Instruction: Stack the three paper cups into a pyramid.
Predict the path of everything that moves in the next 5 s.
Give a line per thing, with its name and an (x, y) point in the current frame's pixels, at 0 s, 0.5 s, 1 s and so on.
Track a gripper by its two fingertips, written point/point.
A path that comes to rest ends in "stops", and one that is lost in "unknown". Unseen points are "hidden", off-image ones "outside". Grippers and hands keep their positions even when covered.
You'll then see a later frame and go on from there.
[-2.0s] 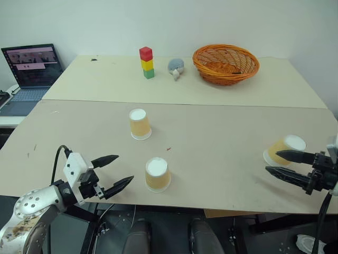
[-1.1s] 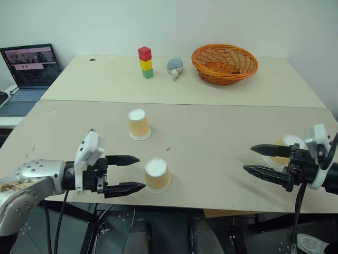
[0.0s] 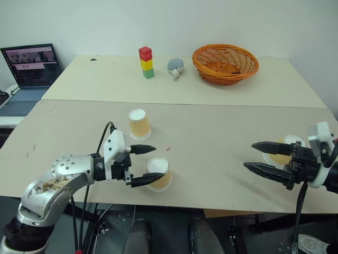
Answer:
yellow paper cup: (159, 174) (159, 174) (159, 174) (159, 174) (161, 173) (161, 173) (161, 173) (161, 173) (161, 173) (161, 167) (179, 150)
left gripper: (156, 149)/(165, 174) (155, 152)/(164, 176) (154, 154)/(163, 176) (155, 154)/(164, 175) (159, 154)/(166, 171) (158, 153)/(165, 169) (160, 150)/(169, 171) (163, 154)/(171, 177) (162, 156)/(170, 178) (163, 156)/(171, 170) (180, 139)/(190, 153)

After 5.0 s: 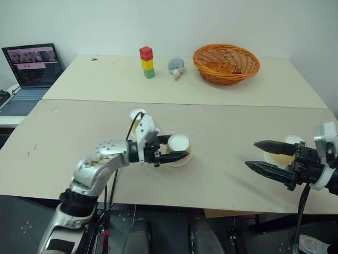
yellow paper cup: (179, 150) (205, 143) (203, 145) (203, 148) (203, 148) (207, 149) stops
yellow paper cup: (140, 124) (140, 124) (140, 124) (140, 124) (140, 124) (145, 124) (145, 124) (145, 124) (147, 124) (149, 120) (158, 138)
left gripper: (180, 139)/(190, 153) (208, 130)/(217, 147) (208, 132)/(215, 149) (213, 126)/(221, 148) (199, 91)/(214, 115) (163, 89)/(183, 106) (141, 99)/(162, 105) (134, 106)/(155, 108) (140, 108)/(161, 110) (142, 104)/(158, 105) (165, 120)/(173, 133)
right gripper: (253, 144)/(245, 162) (253, 145)/(244, 163) (255, 144)/(245, 162) (255, 144)/(245, 162) (252, 142)/(242, 160) (232, 141)/(224, 165) (233, 143)/(225, 165) (236, 141)/(227, 163) (238, 141)/(229, 164) (239, 139)/(230, 161) (240, 137)/(231, 159)

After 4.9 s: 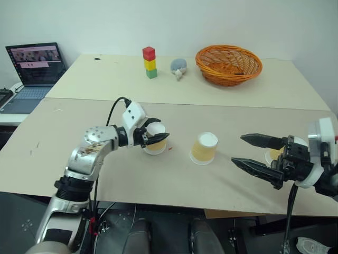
yellow paper cup: (155, 138) (171, 135) (178, 143) (181, 145) stops
left gripper: (161, 121)/(170, 134) (179, 116)/(185, 132) (187, 125)/(193, 139) (190, 127)/(196, 142) (189, 122)/(198, 141) (186, 70)/(201, 91) (181, 123)/(183, 153) (195, 141)/(192, 173) (206, 145)/(202, 177) (207, 144)/(204, 175) (207, 142)/(206, 173)
right gripper: (240, 137)/(231, 159) (241, 138)/(231, 160) (244, 138)/(234, 160) (246, 138)/(236, 159) (247, 137)/(237, 159) (251, 135)/(241, 156) (272, 127)/(258, 144) (307, 133)/(283, 143) (317, 143)/(291, 148) (314, 146)/(288, 150) (315, 145)/(290, 149)

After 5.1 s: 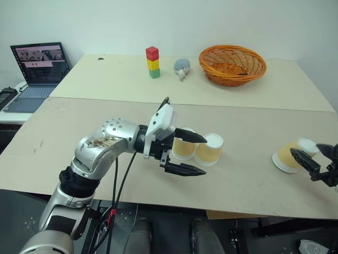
yellow paper cup: (295, 156) (294, 158) (294, 158) (294, 158) (293, 157) (271, 135) (218, 117) (205, 117) (201, 120) stops
left gripper: (208, 142)/(206, 173) (209, 140)/(209, 172) (209, 139)/(210, 170) (209, 139)/(209, 171) (200, 143)/(201, 174) (182, 147)/(184, 175) (176, 140)/(181, 168) (177, 139)/(183, 166) (178, 139)/(184, 166) (169, 124)/(177, 148) (157, 105)/(170, 125)
right gripper: (316, 145)/(290, 149) (328, 136)/(304, 138) (315, 145)/(292, 146) (312, 147)/(287, 147) (306, 146)/(286, 147) (283, 122)/(266, 127) (226, 97)/(216, 112) (211, 95)/(202, 115) (205, 99)/(197, 120) (226, 96)/(217, 111) (254, 90)/(243, 101)

